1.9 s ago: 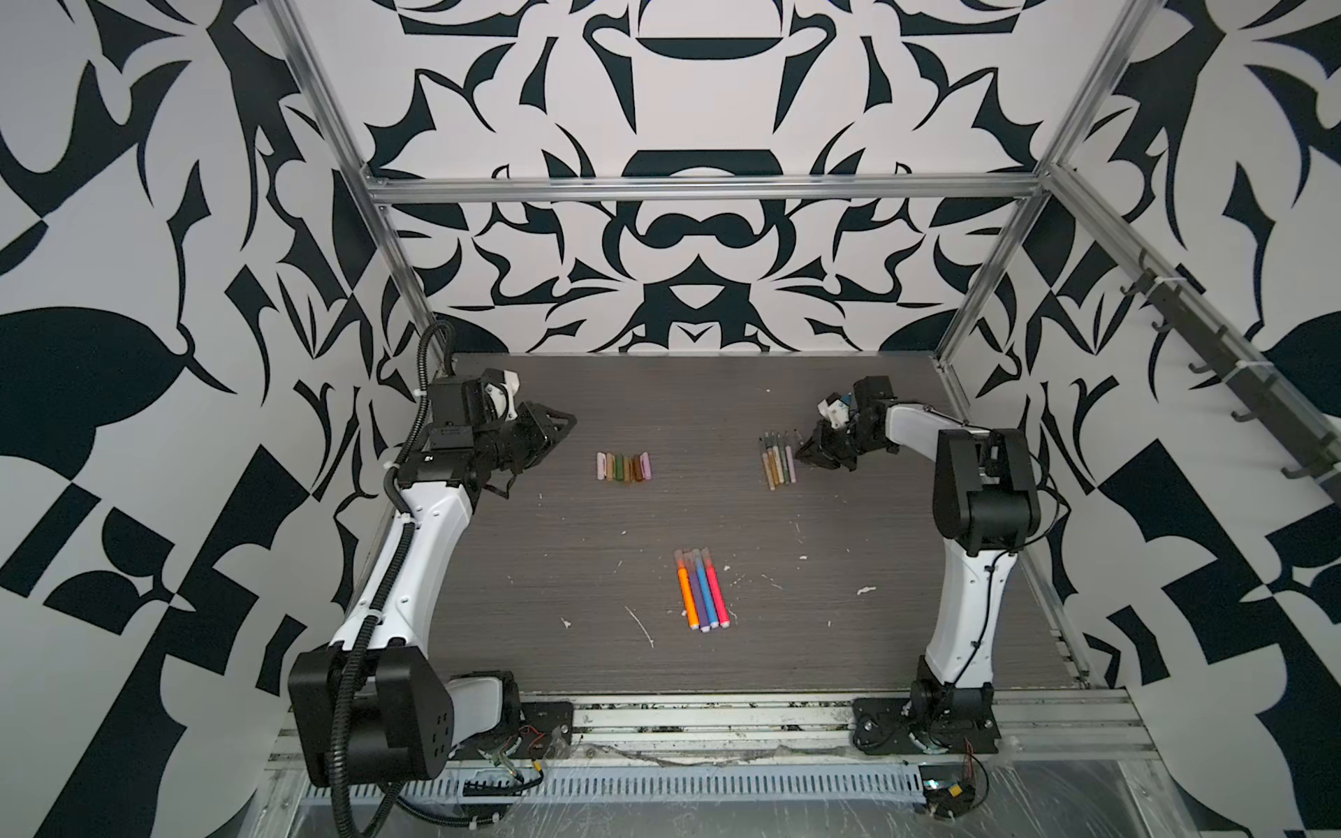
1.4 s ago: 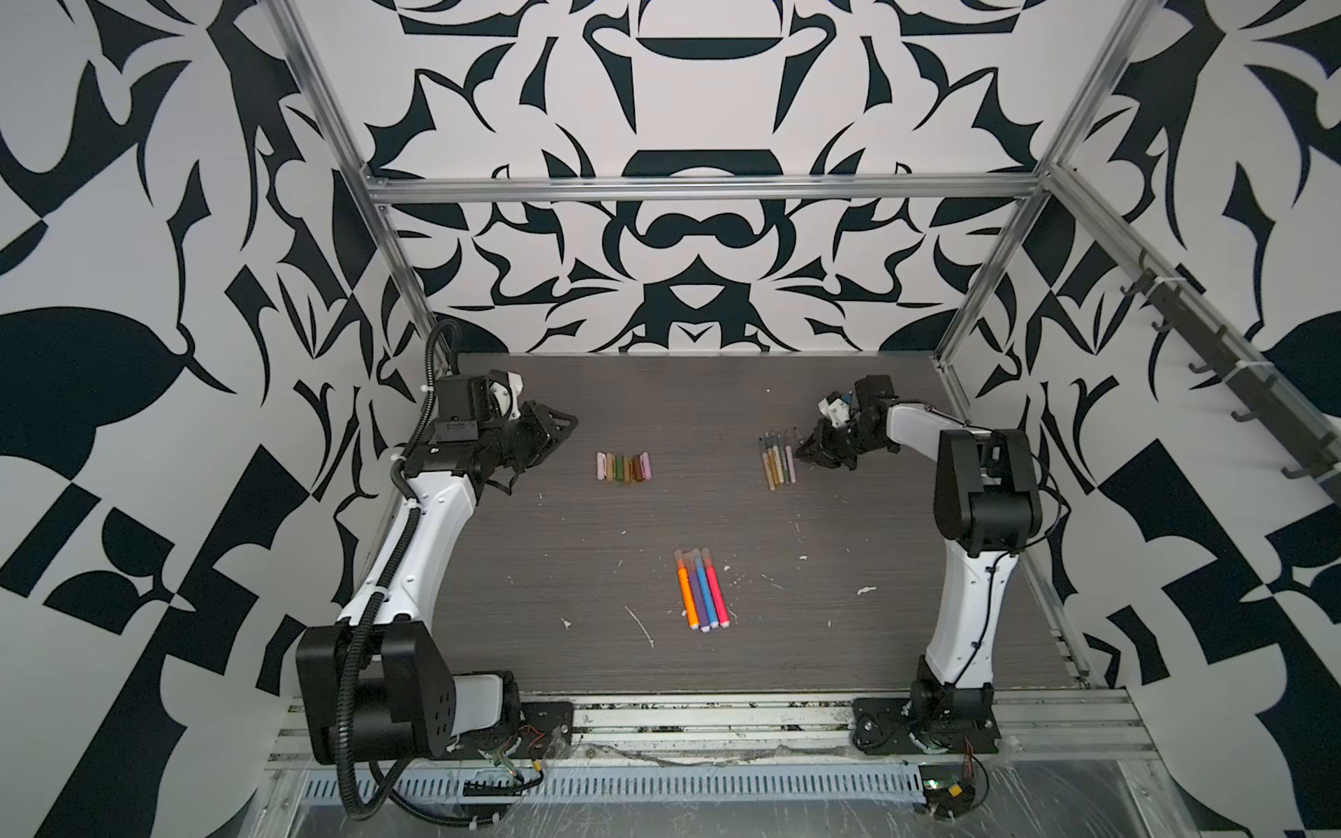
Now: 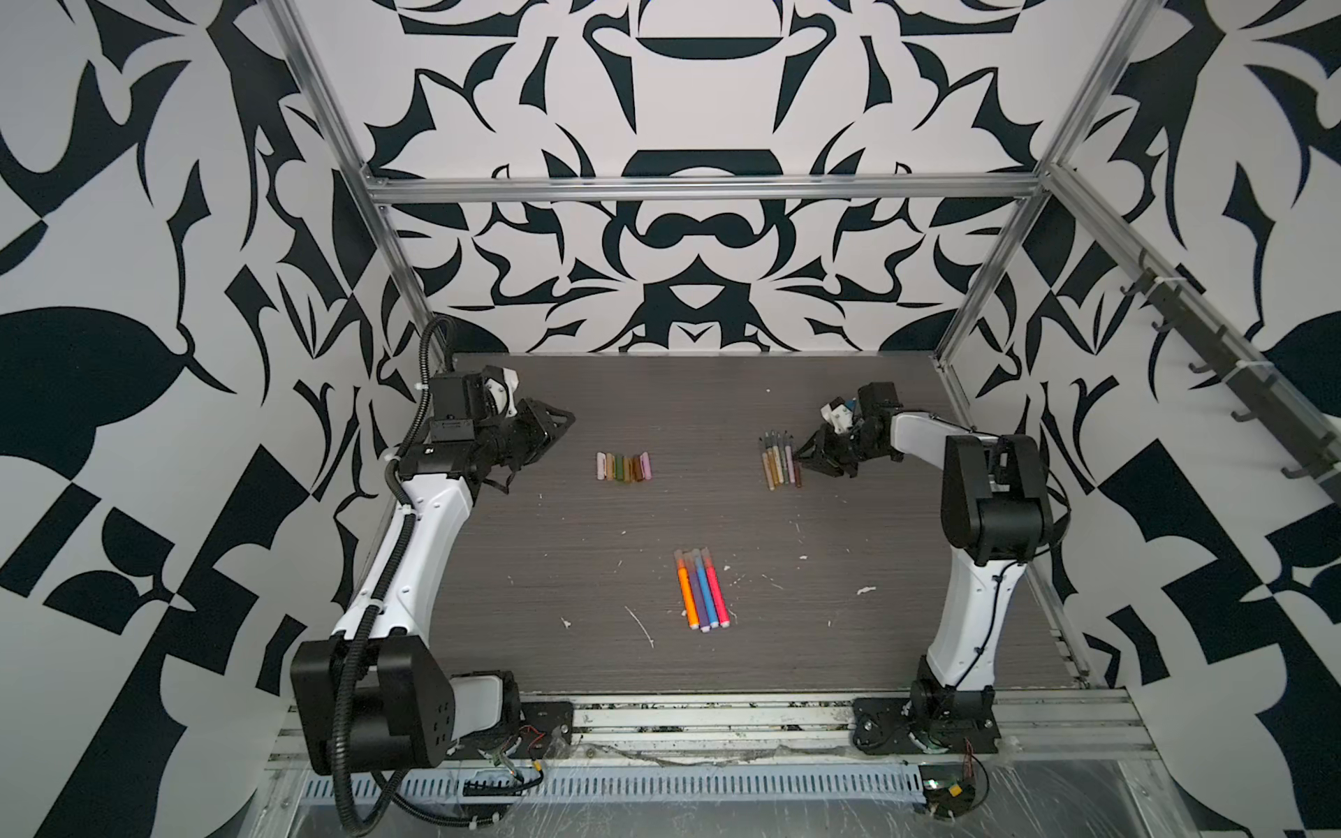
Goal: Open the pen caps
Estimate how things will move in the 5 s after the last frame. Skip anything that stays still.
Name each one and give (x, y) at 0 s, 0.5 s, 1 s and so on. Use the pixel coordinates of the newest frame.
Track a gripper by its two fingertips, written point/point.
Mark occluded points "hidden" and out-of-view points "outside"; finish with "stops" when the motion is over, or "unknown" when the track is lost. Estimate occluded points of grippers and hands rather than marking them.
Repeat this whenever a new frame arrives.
pink marker: (717, 591) (717, 591) (717, 591) (717, 591) (717, 591) (717, 591) (718, 590) (721, 589) (725, 587) (732, 583) (740, 541)
translucent pink pen cap: (706, 555) (706, 555) (706, 555) (706, 555) (706, 555) (706, 555) (707, 555) (709, 555) (710, 555) hidden (731, 505)
robot's left gripper: (565, 426)/(573, 417) (586, 420)/(595, 412) (604, 442)/(617, 436) (594, 465)/(610, 458) (585, 484)/(611, 471) (544, 495)/(591, 464) (541, 495)/(589, 466) (546, 491)/(595, 466) (551, 491)/(600, 467) (556, 493)/(605, 470) (580, 496)/(624, 476)
robot's right gripper: (794, 457)/(802, 463) (782, 460)/(790, 464) (729, 590)/(740, 588) (728, 595)/(740, 594) (728, 597)/(741, 596) (728, 595)/(740, 595) (721, 608)/(734, 607) (715, 608)/(727, 607) (730, 611)/(743, 609) (734, 610)/(744, 608) (739, 565)/(747, 564)

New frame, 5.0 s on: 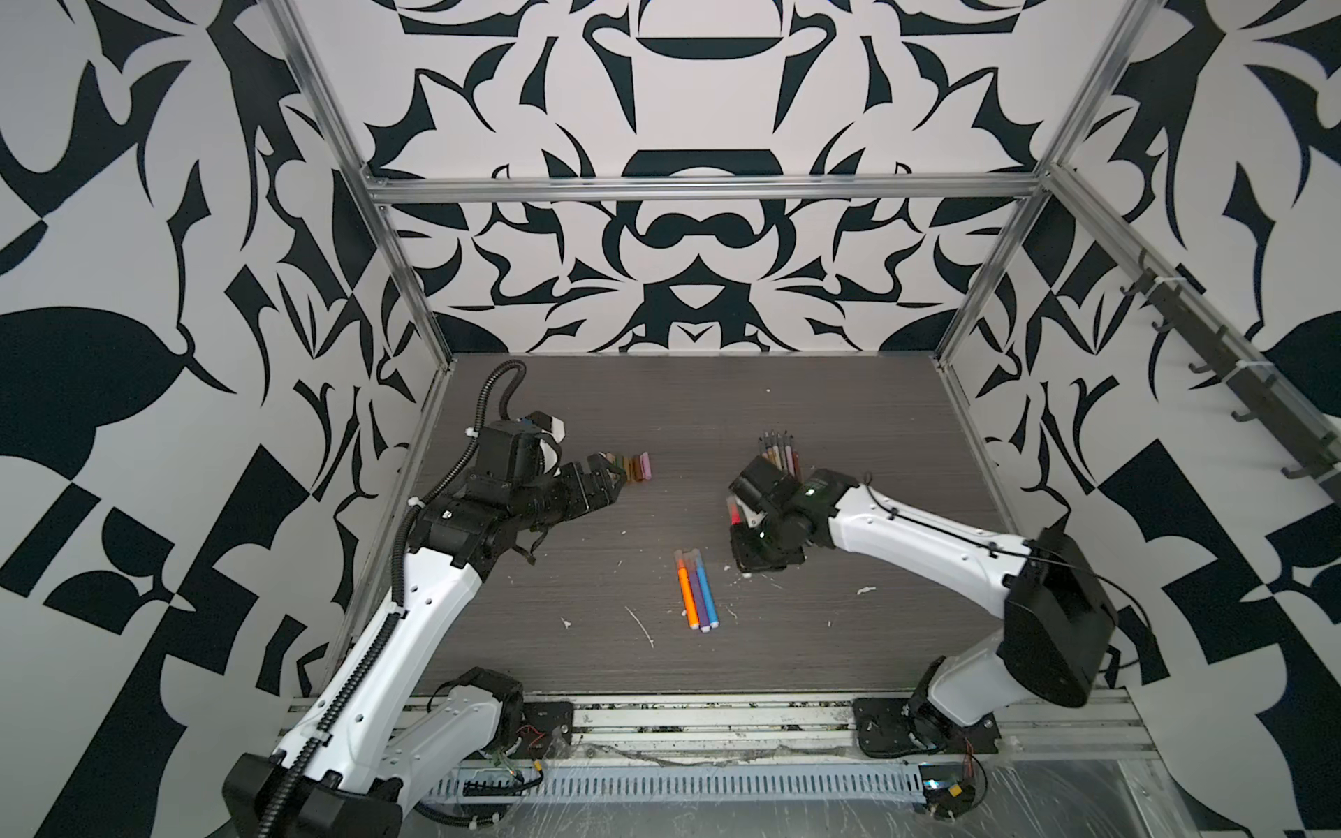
pink marker: (740, 541) (694, 514) (662, 525) (651, 527) (650, 526) (647, 526) (647, 526) (649, 520) (650, 512) (655, 514) (688, 555)
translucent pink pen cap: (731, 505) (685, 478) (652, 487) (640, 489) (637, 488) (637, 488) (637, 488) (637, 482) (638, 474) (632, 452) (593, 424)
robot's left gripper: (580, 496)/(624, 476) (608, 500)/(650, 475) (612, 500)/(651, 475) (628, 495)/(652, 477) (637, 489)/(648, 480) (643, 486)/(647, 483) (643, 487)/(648, 483) (644, 478)/(649, 474) (644, 477)/(649, 473) (622, 423)/(627, 419) (590, 426)/(595, 422)
robot's right gripper: (739, 565)/(747, 564) (695, 538)/(700, 538) (662, 554)/(668, 554) (651, 552)/(656, 551) (650, 553)/(656, 553) (648, 551)/(654, 551) (648, 539)/(660, 538) (642, 533)/(654, 532) (639, 530)/(643, 530) (647, 562)/(653, 562) (669, 577)/(675, 577)

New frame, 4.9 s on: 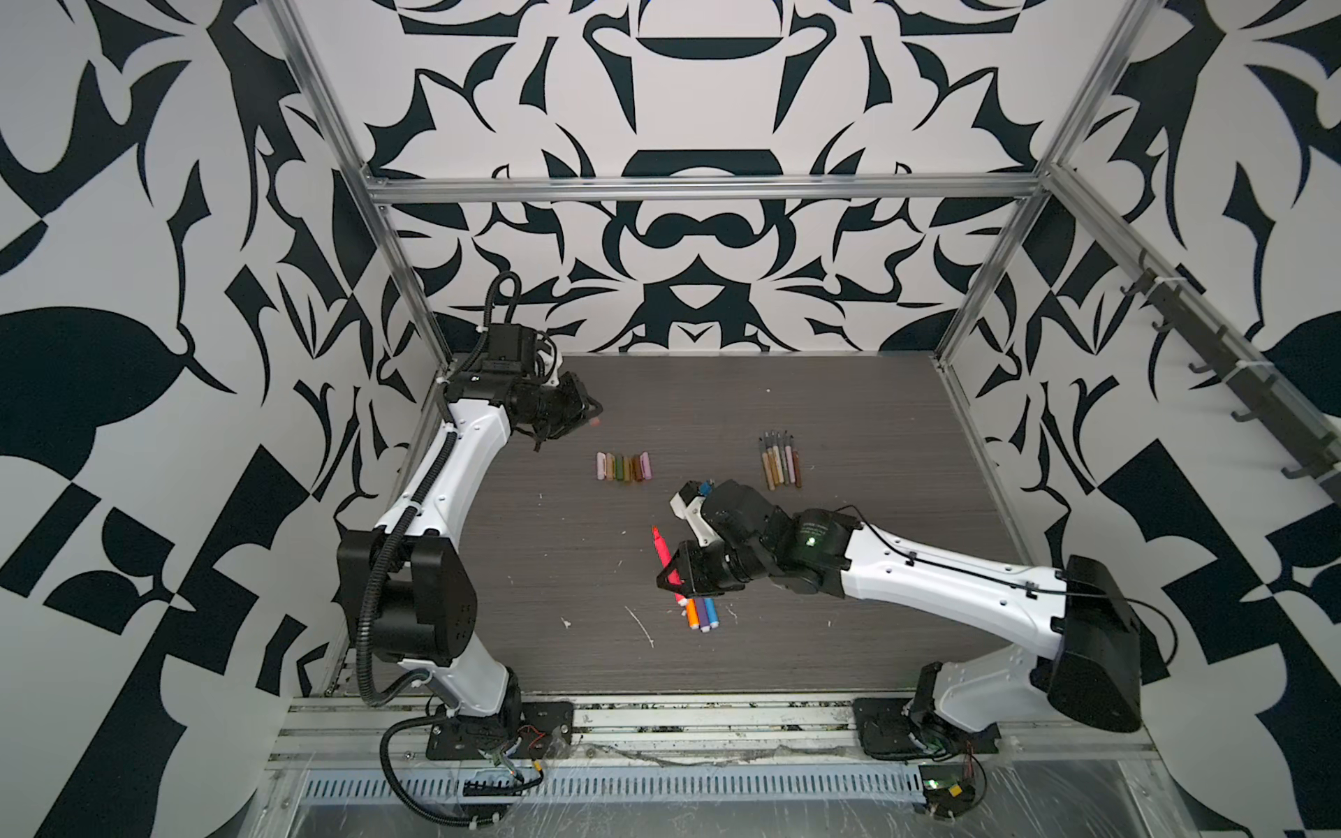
pink marker: (670, 566) (756, 513) (766, 497) (775, 481) (784, 465) (786, 460) (789, 455) (792, 450) (816, 443) stops
translucent pink pen cap: (595, 415) (585, 463) stops
robot's left gripper: (594, 413)/(599, 410) (583, 467)/(588, 463) (575, 469)/(581, 466) (583, 470)/(588, 468) (584, 469)/(590, 466) (584, 469)/(600, 461) stops
robot's right gripper: (659, 582)/(665, 582) (743, 529)/(749, 530) (760, 526)/(766, 528) (778, 482)/(783, 484) (772, 477)/(777, 479) (771, 477)/(777, 478) (770, 473)/(776, 475) (781, 460)/(786, 462) (811, 454)/(816, 456) stops

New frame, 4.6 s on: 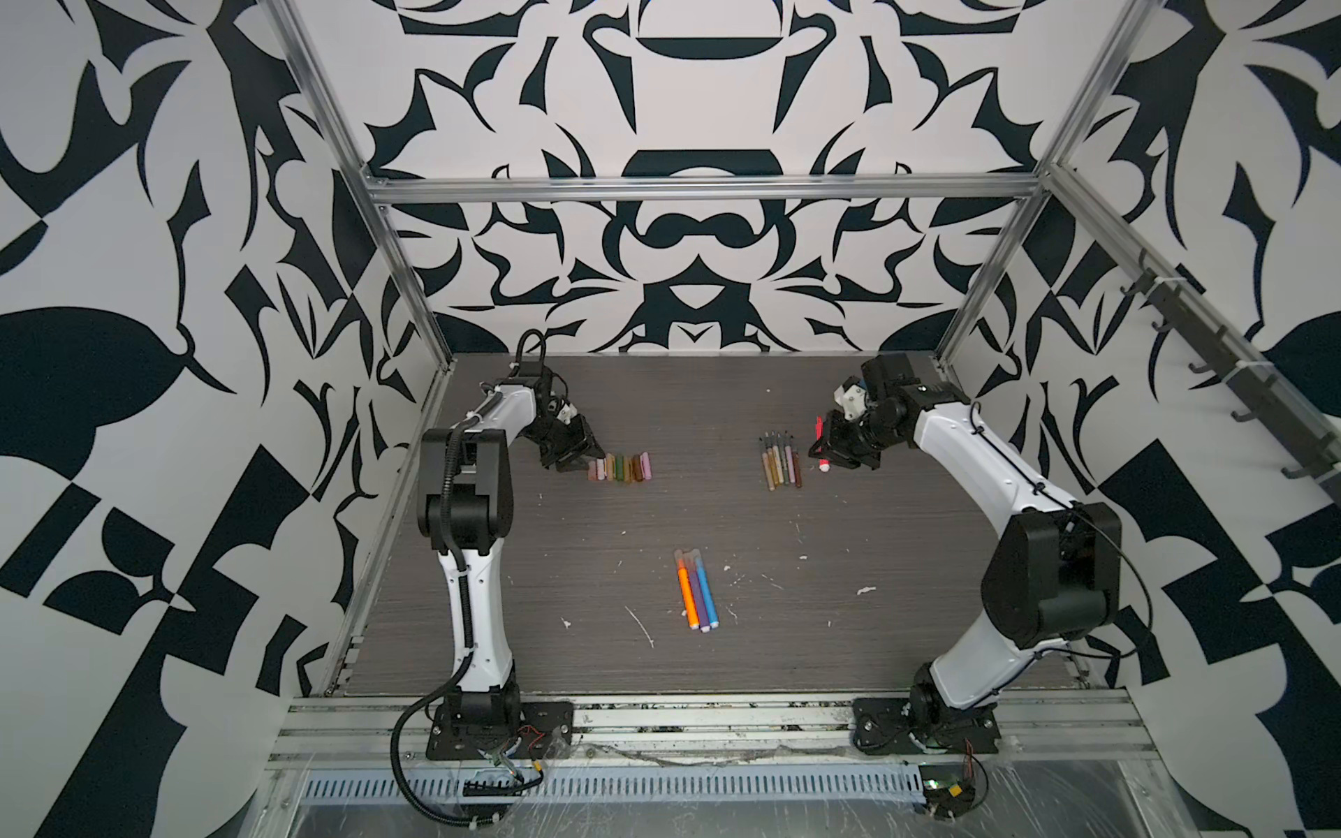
pink marker: (821, 442) (822, 444) (823, 447) (822, 451) (814, 463) (805, 476) stops
robot's right gripper: (810, 454)/(816, 456) (810, 454)/(816, 456) (812, 456)/(818, 458) (815, 466)/(820, 468) (805, 474)/(810, 476) (803, 480)/(811, 483) (803, 478)/(813, 481) (809, 456)/(817, 460) (743, 544)/(751, 544) (711, 604)/(721, 601) (713, 610)/(723, 608)

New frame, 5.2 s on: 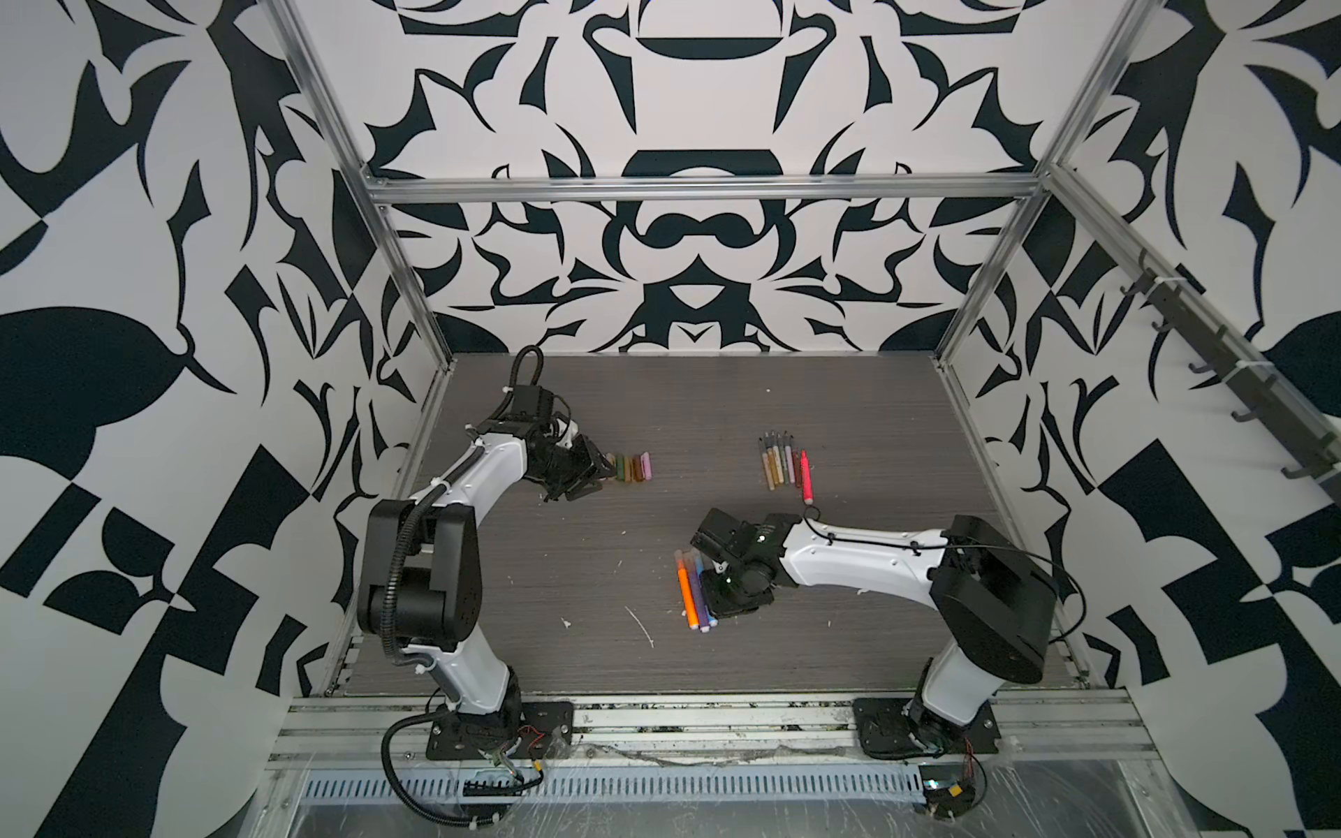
blue marker: (706, 593) (707, 591) (710, 588) (722, 580) (743, 533) (732, 481) (725, 474) stops
translucent blue pen cap: (698, 557) (699, 556) (700, 555) hidden (735, 501) (726, 448) (718, 444) stops
robot's left gripper: (601, 485)/(615, 473) (601, 485)/(616, 472) (601, 484)/(615, 471) (603, 484)/(617, 471) (624, 476)/(639, 462) (674, 448)/(688, 435) (701, 452)/(716, 439) (714, 455)/(727, 443) (721, 451)/(726, 446) stops
robot's right gripper: (713, 609)/(722, 607) (706, 605)/(715, 603) (712, 606)/(720, 605) (720, 604)/(729, 603) (746, 547)/(752, 546) (728, 503)/(733, 504) (724, 489)/(728, 490) (725, 492)/(730, 494) (726, 491)/(731, 493) (725, 481)/(736, 484) (720, 480)/(729, 483)

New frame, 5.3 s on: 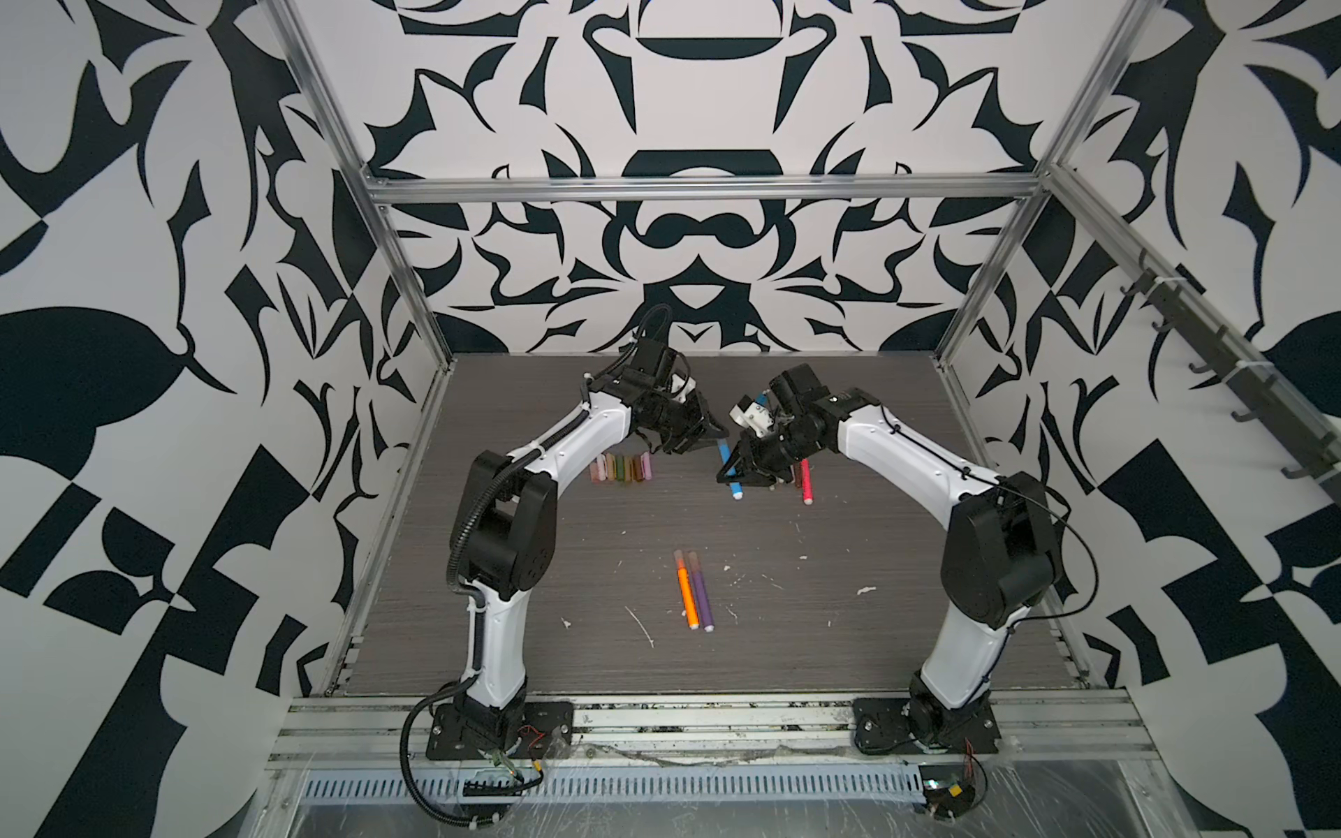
blue marker: (729, 467) (741, 520) (763, 515) (780, 513) (784, 511) (787, 511) (790, 511) (794, 518) stops
translucent blue pen cap: (721, 438) (670, 392) (648, 438) (616, 501) (616, 511) stops
robot's left gripper: (722, 438)/(727, 434) (677, 379)/(682, 375) (644, 433)/(650, 431) (614, 498)/(621, 497) (614, 510)/(621, 509) (615, 512)/(622, 511) (614, 513)/(626, 512) (614, 515)/(628, 513) (612, 484)/(630, 482) stops
robot's right gripper: (720, 479)/(725, 480) (730, 544)/(735, 546) (754, 524)/(760, 526) (771, 525)/(777, 527) (775, 522)/(781, 523) (777, 522)/(784, 523) (781, 521)/(787, 523) (785, 521)/(792, 521) (793, 544)/(799, 545) (787, 536)/(796, 536) (785, 531)/(797, 532)

